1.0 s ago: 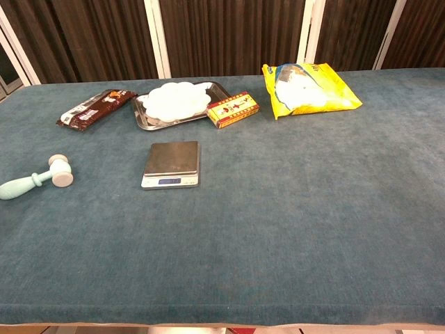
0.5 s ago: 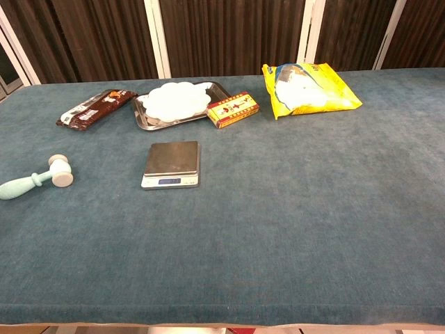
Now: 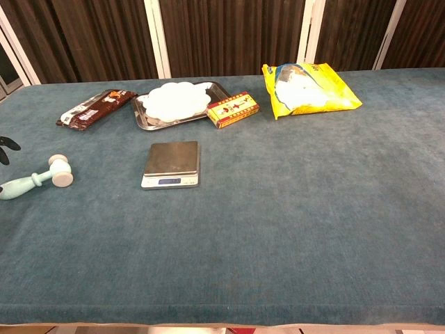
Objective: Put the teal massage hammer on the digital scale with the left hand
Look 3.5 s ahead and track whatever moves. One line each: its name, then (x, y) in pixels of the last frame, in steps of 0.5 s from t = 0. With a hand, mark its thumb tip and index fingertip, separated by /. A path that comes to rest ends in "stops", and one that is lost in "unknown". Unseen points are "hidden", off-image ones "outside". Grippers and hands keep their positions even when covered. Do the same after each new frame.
teal massage hammer: (39, 179) (41, 176) (50, 164) (76, 143) (118, 134) (149, 144) (166, 150) (169, 152)
left robot hand: (2, 189)/(19, 149) (23, 191)/(32, 165) (37, 181)/(38, 162) (65, 161)/(64, 142) (105, 153)/(105, 134) (132, 165)/(134, 143) (145, 174)/(153, 146) (147, 173)/(158, 143)

